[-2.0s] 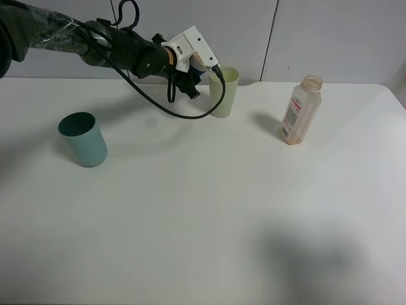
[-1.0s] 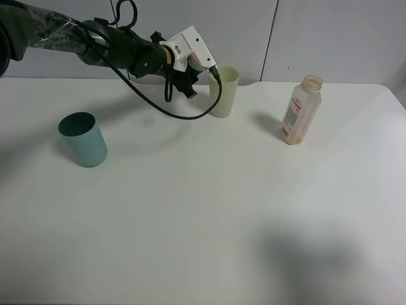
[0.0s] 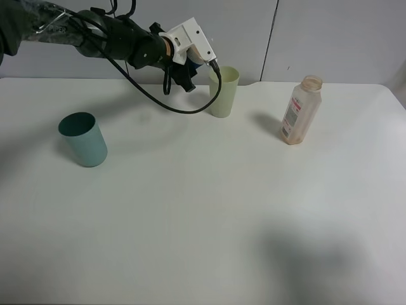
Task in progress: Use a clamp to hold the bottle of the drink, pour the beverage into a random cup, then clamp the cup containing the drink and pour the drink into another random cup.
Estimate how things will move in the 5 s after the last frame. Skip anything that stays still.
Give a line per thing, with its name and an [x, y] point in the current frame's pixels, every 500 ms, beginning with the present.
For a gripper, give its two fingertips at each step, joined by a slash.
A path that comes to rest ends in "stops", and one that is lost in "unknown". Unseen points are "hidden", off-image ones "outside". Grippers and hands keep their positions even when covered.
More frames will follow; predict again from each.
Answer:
black robot gripper: [202, 66]/[185, 44] [203, 68]/[188, 45] [204, 70]/[191, 46] [202, 71]/[192, 45] [200, 71]/[192, 44] [199, 71]/[193, 44] [198, 72]/[193, 44] [199, 67]/[195, 38] stops

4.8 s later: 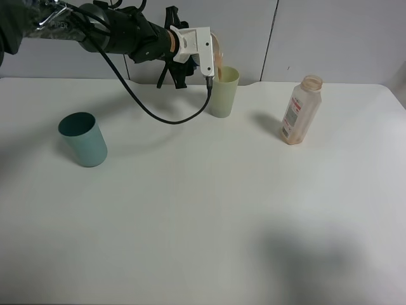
clear cup with blue sleeve: [200, 51] [199, 51] [199, 51] [199, 51] [199, 51] [199, 51] [199, 50] [199, 46] [199, 43] stops
black robot gripper: [197, 65]/[195, 36] [195, 65]/[196, 36] [194, 65]/[196, 36] [193, 65]/[197, 35] [191, 65]/[197, 35] [191, 64]/[198, 35] [190, 64]/[199, 34] [190, 60]/[199, 31] [190, 56]/[199, 27] stops

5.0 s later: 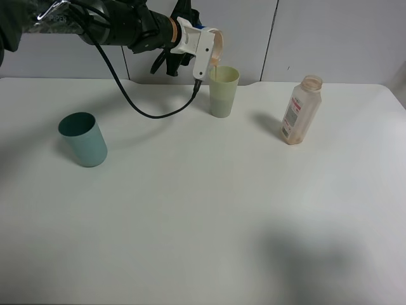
clear cup with blue sleeve: [199, 41] [204, 42] [207, 42] [209, 42] [213, 37] [216, 28] [216, 23] [188, 20] [184, 26] [177, 31] [166, 45]
black robot gripper: [189, 54]/[200, 25] [193, 54]/[205, 26] [195, 54]/[209, 27] [194, 52]/[212, 27] [196, 46]/[216, 22] [200, 37]/[219, 13] [206, 37]/[215, 7] [187, 36]/[177, 9] [188, 42]/[171, 17] [185, 48]/[163, 25] [178, 61]/[151, 42]

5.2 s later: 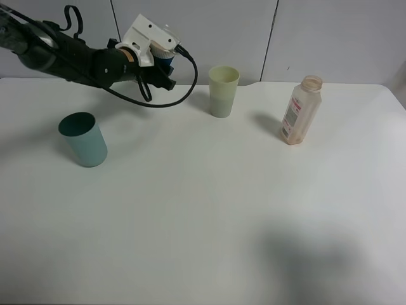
clear cup with blue sleeve: [162, 49] [156, 70] [168, 77] [174, 88] [174, 100] [173, 103] [168, 108] stops
black robot gripper: [174, 65]/[147, 47] [172, 84]/[143, 71] [186, 90]/[155, 79] [193, 101]/[162, 90] [193, 112]/[163, 102] [192, 114]/[162, 104] [187, 118]/[157, 109] [188, 118]/[159, 109] [190, 119]/[160, 109] [195, 115]/[153, 101] [199, 100]/[154, 88]

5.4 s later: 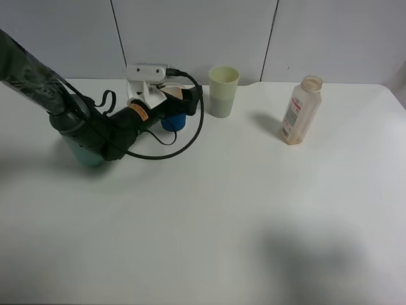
black robot gripper: [202, 88]/[154, 79] [199, 61]/[154, 57] [193, 14]/[145, 13] [171, 0]/[122, 0] outside outside outside outside outside outside outside

